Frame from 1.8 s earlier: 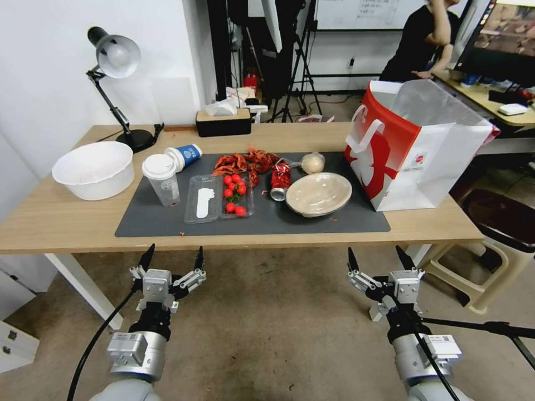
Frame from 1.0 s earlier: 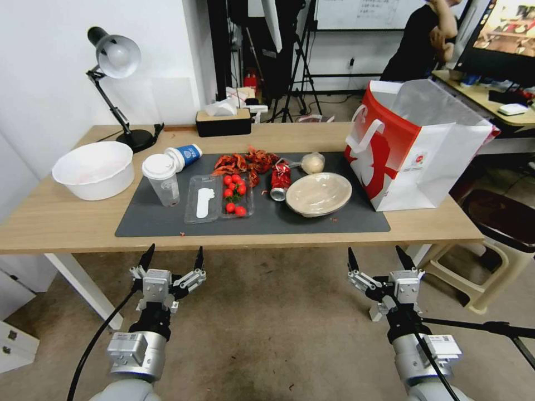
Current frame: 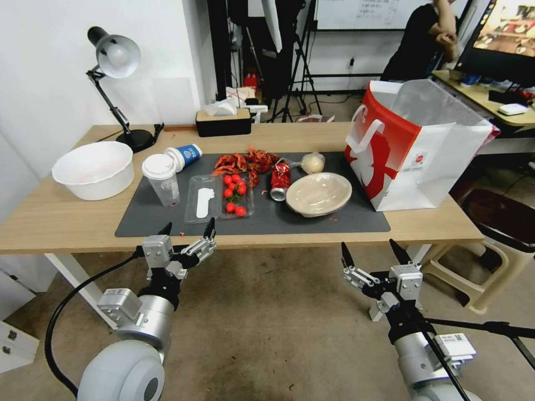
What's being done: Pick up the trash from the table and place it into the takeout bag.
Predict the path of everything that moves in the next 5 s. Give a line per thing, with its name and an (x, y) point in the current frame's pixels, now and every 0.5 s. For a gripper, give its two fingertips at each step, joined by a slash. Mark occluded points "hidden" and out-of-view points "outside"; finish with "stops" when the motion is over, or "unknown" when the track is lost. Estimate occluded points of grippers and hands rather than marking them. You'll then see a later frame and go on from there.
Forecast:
beige oval bowl: (318, 195) (318, 195) (318, 195) (318, 195) (318, 195) (318, 193) (327, 181) (377, 126) (437, 61) (441, 66) (415, 107)
robot's left gripper: (173, 225)/(213, 220) (172, 227)/(212, 223) (169, 231)/(209, 227) (164, 234)/(204, 230) (164, 236)/(204, 231) (162, 237)/(202, 232) stops
robot's right gripper: (390, 241)/(343, 244) (392, 237)/(347, 237) (359, 221)/(340, 199) (328, 226)/(314, 201) (322, 221)/(310, 199) (318, 211)/(314, 202) (321, 207)/(321, 207) (360, 177)/(360, 177) (446, 87)/(446, 87) (470, 74)/(457, 73) (479, 89)/(438, 85)

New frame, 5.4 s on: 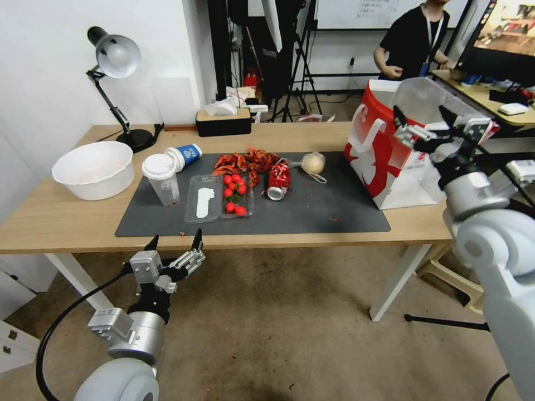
crushed red soda can: (278, 181) (278, 181) (278, 181) (278, 181) (278, 181) (278, 181) (278, 181) (278, 181) (280, 178) (331, 128) (412, 48)
robot's left gripper: (160, 237)/(200, 231) (160, 239)/(200, 234) (160, 242)/(200, 237) (158, 242)/(198, 237) (160, 243)/(199, 238) (154, 245)/(194, 239) (152, 246)/(192, 240) (152, 247)/(192, 240) (152, 247)/(192, 240) (152, 247)/(192, 240) (156, 243)/(196, 236)
robot's right gripper: (450, 103)/(405, 101) (402, 194)/(360, 198) (379, 238)/(342, 244) (376, 240)/(339, 246) (361, 218)/(324, 221) (311, 182)/(277, 180) (299, 183)/(267, 177) (291, 191)/(261, 185) (286, 191)/(268, 187) (309, 159)/(288, 161) (417, 66)/(385, 71)

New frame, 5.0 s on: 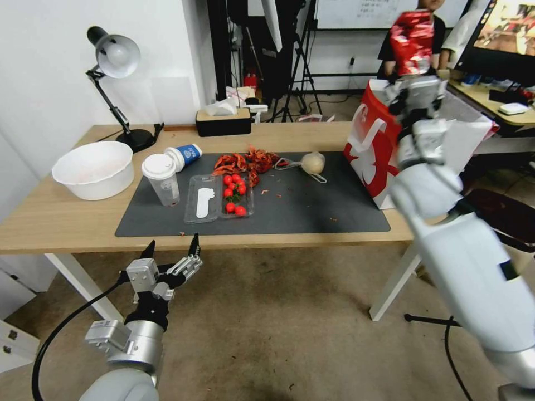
robot's left gripper: (156, 243)/(196, 236) (154, 243)/(196, 235) (154, 242)/(196, 235) (154, 241)/(195, 234) (153, 241)/(194, 235) (156, 246)/(197, 241) (157, 251)/(197, 245) (155, 252)/(195, 246) (153, 254)/(194, 248) stops
robot's right gripper: (417, 66)/(385, 71) (445, 81)/(414, 82) (452, 86)/(402, 87) (405, 96)/(359, 98) (382, 174)/(344, 182) (373, 237)/(338, 244) (365, 245)/(330, 252) (353, 207)/(319, 214) (340, 170)/(307, 173) (333, 158)/(303, 154) (325, 157)/(297, 153)

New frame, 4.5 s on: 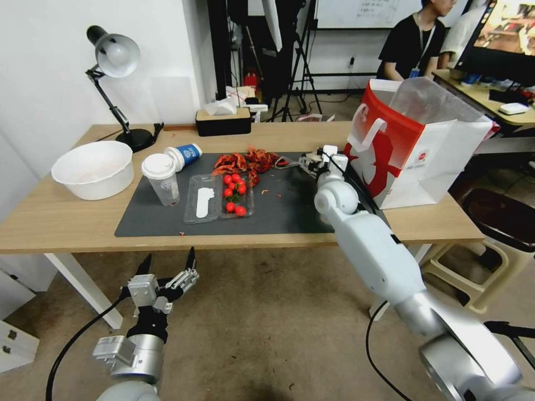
round bun in plastic bag: (312, 164) (312, 164) (312, 164) (317, 159) (343, 140) (382, 112) (420, 84) hidden hidden hidden hidden
robot's right gripper: (333, 158)/(303, 154) (325, 157)/(297, 153) (325, 165)/(301, 162) (324, 164)/(310, 163) (326, 145)/(322, 146) (389, 87)/(385, 87) (423, 86)/(419, 85) (423, 95)/(403, 90) (440, 99)/(397, 90) (424, 87)/(381, 80) (391, 120)/(350, 124)

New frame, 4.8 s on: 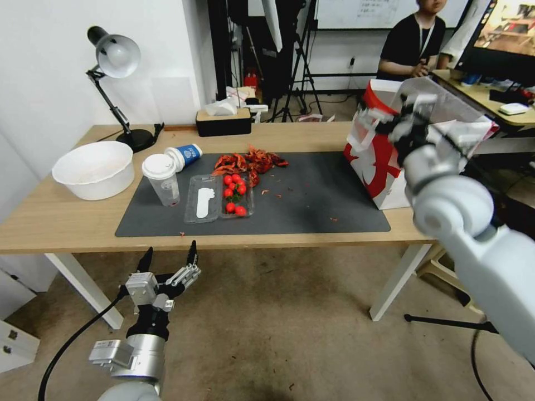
clear plastic cup with white lid: (162, 179) (162, 179) (162, 179) (162, 179) (162, 179) (162, 179) (162, 179) (162, 179) (162, 179) (167, 167) (194, 144)
robot's left gripper: (154, 249)/(194, 243) (155, 250)/(195, 243) (156, 251)/(196, 245) (151, 248)/(191, 241) (145, 237)/(185, 230) (130, 206)/(169, 199) (139, 182)/(175, 181) (142, 177)/(177, 177) (146, 174)/(179, 174) (157, 172)/(170, 172) (164, 163)/(166, 163)
robot's right gripper: (403, 92)/(360, 93) (388, 164)/(349, 172) (379, 237)/(343, 244) (372, 245)/(336, 251) (367, 248)/(331, 255) (360, 244)/(325, 252) stops

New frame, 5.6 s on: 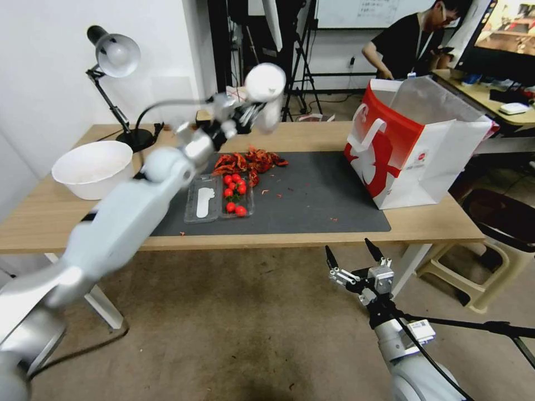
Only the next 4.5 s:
clear plastic cup with white lid: (266, 96) (334, 68) (388, 56) (409, 46) (400, 52) (416, 64) hidden hidden hidden hidden
robot's left gripper: (235, 120)/(236, 120) (342, 63)/(342, 63) (400, 46)/(401, 46) (413, 49)/(413, 50) (404, 43)/(404, 43) (424, 57)/(425, 57) (422, 82)/(423, 84) (414, 75)/(423, 97) (404, 72)/(419, 108) (401, 70)/(418, 105)
robot's right gripper: (365, 241)/(328, 248) (365, 242)/(326, 249) (365, 241)/(326, 249) (366, 244)/(327, 252) (366, 247)/(326, 255) (367, 250)/(327, 258) (365, 252)/(326, 260) stops

